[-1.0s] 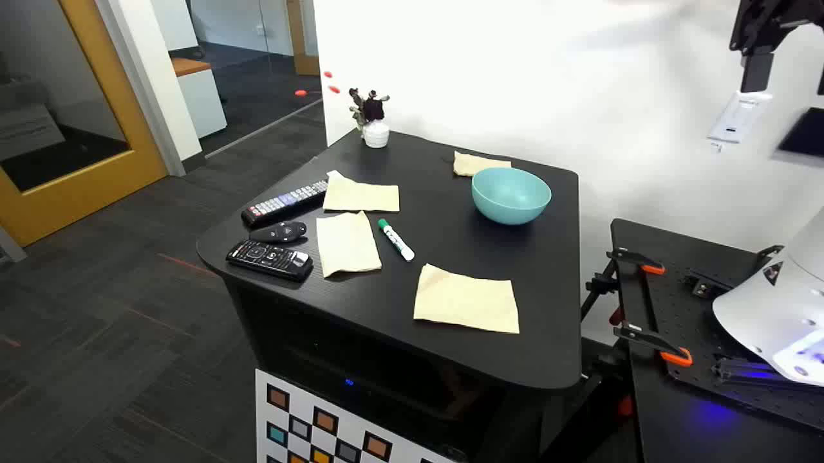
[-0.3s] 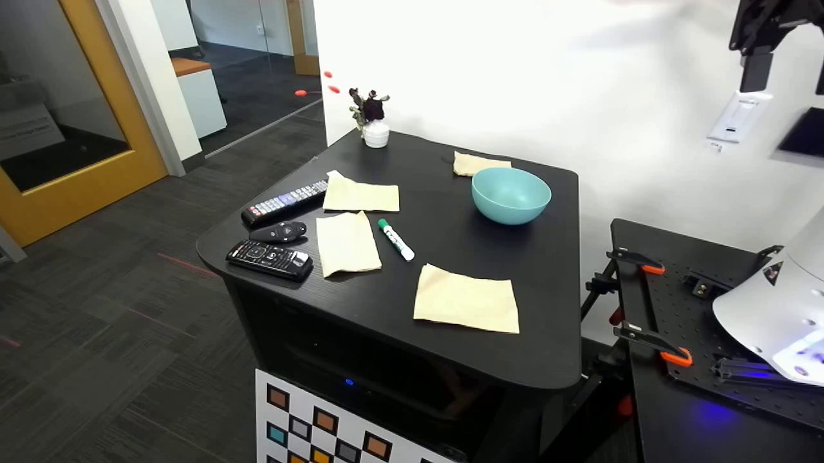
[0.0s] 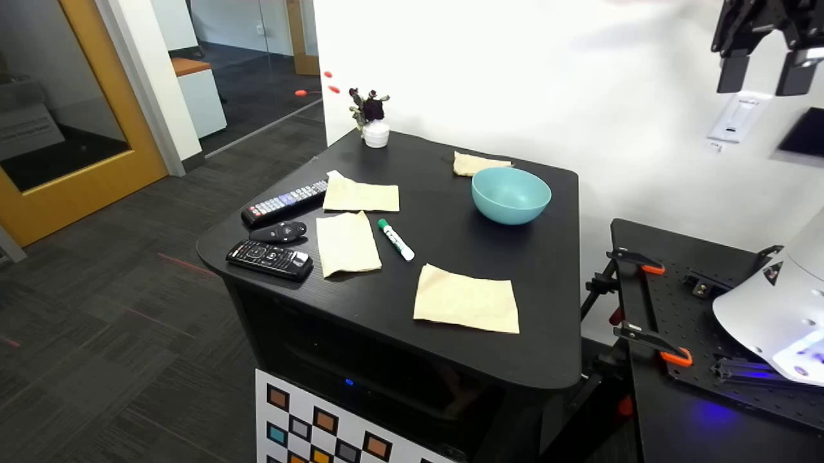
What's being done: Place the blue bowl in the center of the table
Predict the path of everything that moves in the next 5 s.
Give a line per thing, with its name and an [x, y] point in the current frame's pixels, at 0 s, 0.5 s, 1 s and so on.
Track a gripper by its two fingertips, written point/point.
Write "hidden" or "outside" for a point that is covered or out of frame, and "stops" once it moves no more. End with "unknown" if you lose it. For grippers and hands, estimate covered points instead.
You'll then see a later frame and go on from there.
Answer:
gripper: [724, 93]/[781, 95] [651, 116]/[672, 126] [607, 146]/[602, 159] [570, 163]/[551, 176] [538, 166]/[514, 180] [512, 169]/[487, 184] [498, 178]/[471, 192] [493, 193]/[467, 208] stops

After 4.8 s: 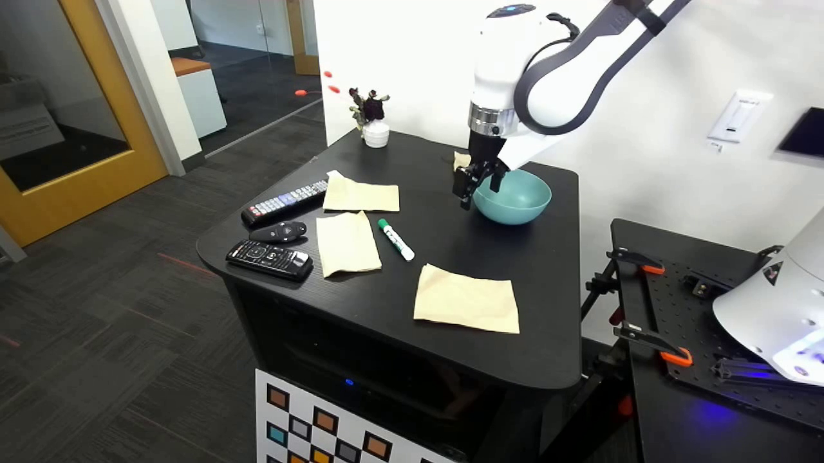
light blue bowl: [511, 195] [511, 195] [511, 195] [508, 192] [502, 189] [480, 185] [448, 188] [430, 197] stops
gripper: [492, 191]/[466, 207] [493, 191]/[466, 208] [492, 191]/[467, 208] [485, 199]/[473, 207] [479, 202]/[478, 203] [459, 197]/[458, 198] [423, 203]/[422, 204] [409, 215]/[408, 216] [412, 216]/[410, 217] [416, 210]/[409, 218] [423, 180]/[401, 203]

